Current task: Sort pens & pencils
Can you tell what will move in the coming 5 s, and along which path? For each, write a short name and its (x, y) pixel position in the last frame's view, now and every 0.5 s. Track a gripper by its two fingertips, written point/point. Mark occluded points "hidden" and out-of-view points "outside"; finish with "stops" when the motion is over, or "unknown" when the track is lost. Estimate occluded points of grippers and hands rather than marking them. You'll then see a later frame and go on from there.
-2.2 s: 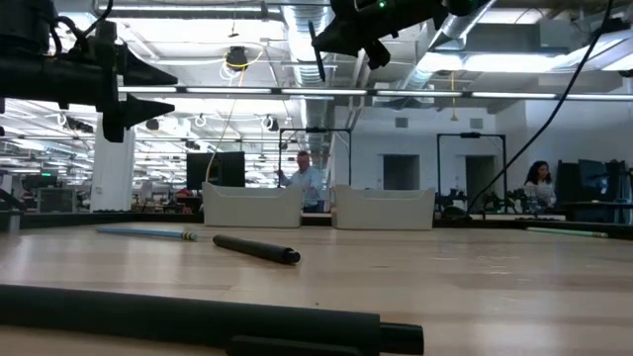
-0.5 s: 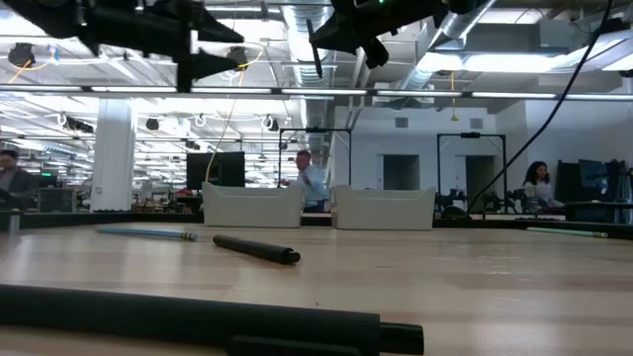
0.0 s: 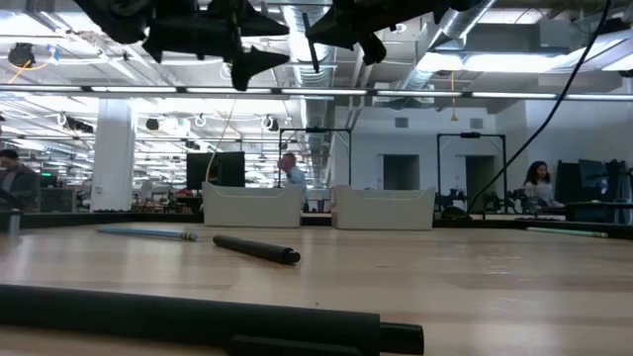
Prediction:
black pen: (311, 43) (310, 41) (308, 32) (304, 19) (300, 5) stops
robot's left gripper: (291, 57)/(291, 33) (302, 59)/(301, 39) (301, 61)/(302, 41) (302, 49)/(303, 27) (305, 35)/(305, 11) (305, 32)/(305, 14) (305, 26)/(305, 19) stops
robot's right gripper: (308, 35)/(311, 39) (307, 32)/(309, 36) (306, 23)/(308, 28) (303, 6)/(306, 11) outside stops

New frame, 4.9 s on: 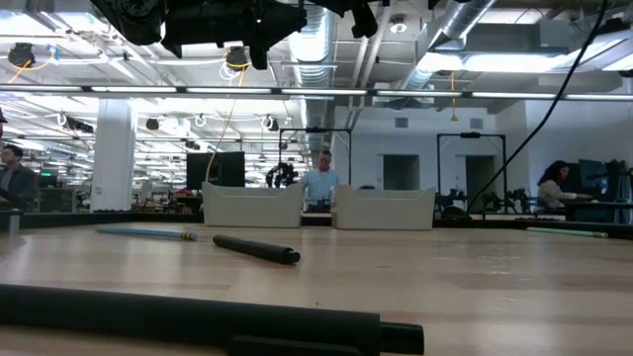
black pen: (301, 2) (301, 2) (299, 12) (288, 59) (265, 107) hidden hidden hidden hidden hidden hidden
white plastic bin: (252, 206) (252, 206) (252, 206) (252, 206) (252, 206) (252, 202) (252, 195) stops
robot's left gripper: (306, 21)/(306, 17) (305, 21)/(305, 17) (305, 26)/(305, 22) (285, 89)/(286, 87) (259, 128)/(261, 126) (242, 149)/(244, 148) (235, 202)/(237, 202) stops
robot's right gripper: outside outside outside/(305, 5) (295, 1)/(306, 22) stops

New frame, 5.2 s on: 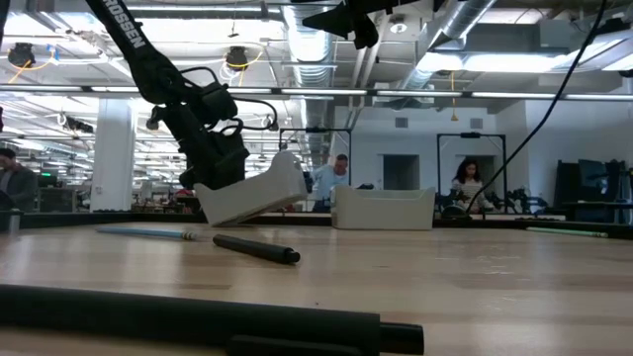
white plastic bin: (251, 190) (250, 189) (253, 195) (259, 206) stops
robot's left gripper: (234, 205)/(238, 205) (234, 205)/(241, 203) (238, 202)/(247, 199) (241, 183)/(250, 182) (242, 176)/(250, 174) (253, 93)/(259, 87) (254, 51)/(257, 42) (260, 37)/(259, 25) (257, 24)/(255, 8) (248, 16)/outside (232, 57)/(228, 47)
robot's right gripper: outside/(305, 22) outside/(305, 22) outside/(305, 22) outside/(304, 22) (293, 3)/(304, 26) (299, 27)/(311, 47) (309, 56)/(323, 75) (319, 70)/(331, 88) (347, 93)/(354, 109) (389, 70)/(390, 89) (404, 60)/(403, 82)

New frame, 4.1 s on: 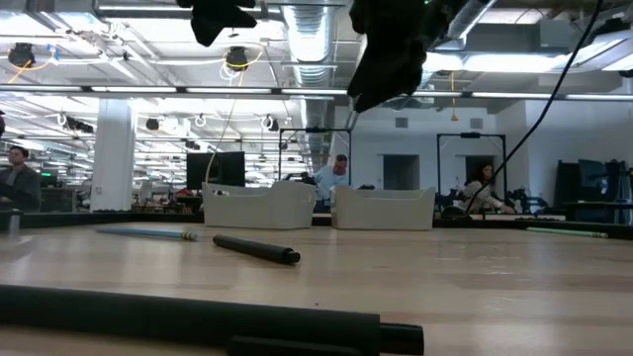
robot's left gripper: (256, 22)/(255, 6) (240, 25)/(238, 10) (237, 74)/(232, 66) (259, 150)/(244, 154) (275, 169)/(254, 175) (253, 214)/(226, 222) (239, 238)/(210, 246) (210, 247)/(181, 250) (219, 245)/(195, 248) (222, 245)/(199, 249) (217, 246)/(200, 248)
robot's right gripper: (354, 96)/(360, 111) (396, 61)/(396, 82) (400, 63)/(401, 85) (397, 67)/(399, 87) stops

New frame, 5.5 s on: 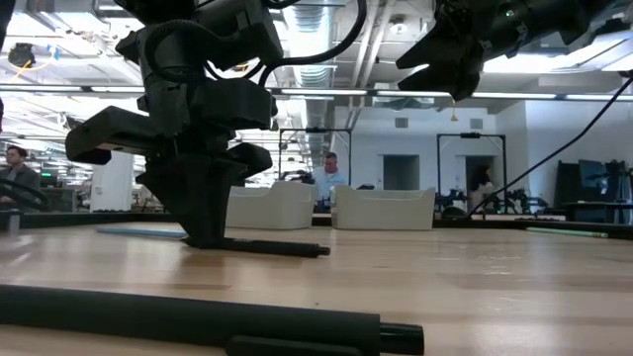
black pen: (256, 246) (259, 246) (279, 218) (299, 190) (318, 161) (316, 116) (282, 113) (282, 111) (283, 109) (305, 79) (324, 25)
robot's left gripper: (214, 246)/(208, 247) (218, 245)/(214, 246) (222, 244)/(219, 244) (261, 215)/(259, 215) (289, 159)/(288, 160) (293, 118)/(293, 118) (264, 116)/(264, 116) (256, 119)/(256, 119) (266, 113)/(266, 113) (293, 89)/(293, 88) (316, 36)/(316, 35)
robot's right gripper: (398, 68)/(399, 88) (398, 67)/(399, 88) (398, 68)/(399, 88) (398, 68)/(399, 88) (398, 68)/(399, 88) (392, 79)/(398, 95) (390, 67)/(401, 83) (396, 92)/(410, 107) (375, 85)/(386, 103) (371, 64)/(378, 86) (372, 37)/(378, 59)

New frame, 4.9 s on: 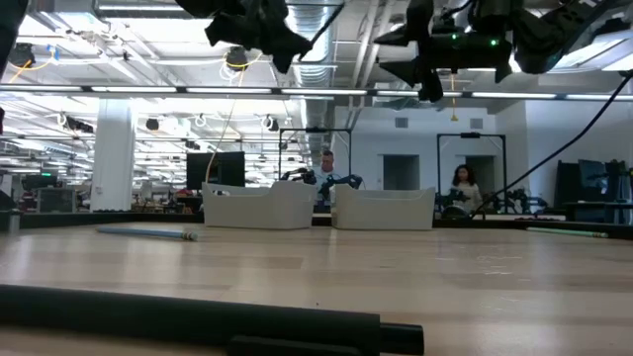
black pen: (321, 31) (335, 2) hidden hidden hidden hidden hidden hidden hidden hidden (356, 10)
robot's left gripper: (312, 45)/(311, 43) (332, 13)/(331, 12) (334, 20)/(334, 18) (336, 18)/(335, 16) (347, 7)/(347, 6) (351, 4)/(351, 3) outside (355, 2)/outside (354, 4)/(354, 1) (355, 8)/outside (349, 19)/(347, 9)
robot's right gripper: (374, 40)/(379, 63) (359, 29)/(367, 47) (355, 2)/(362, 22) outside/(361, 10) outside/(363, 2) outside outside outside outside outside (352, 6)/(353, 10)

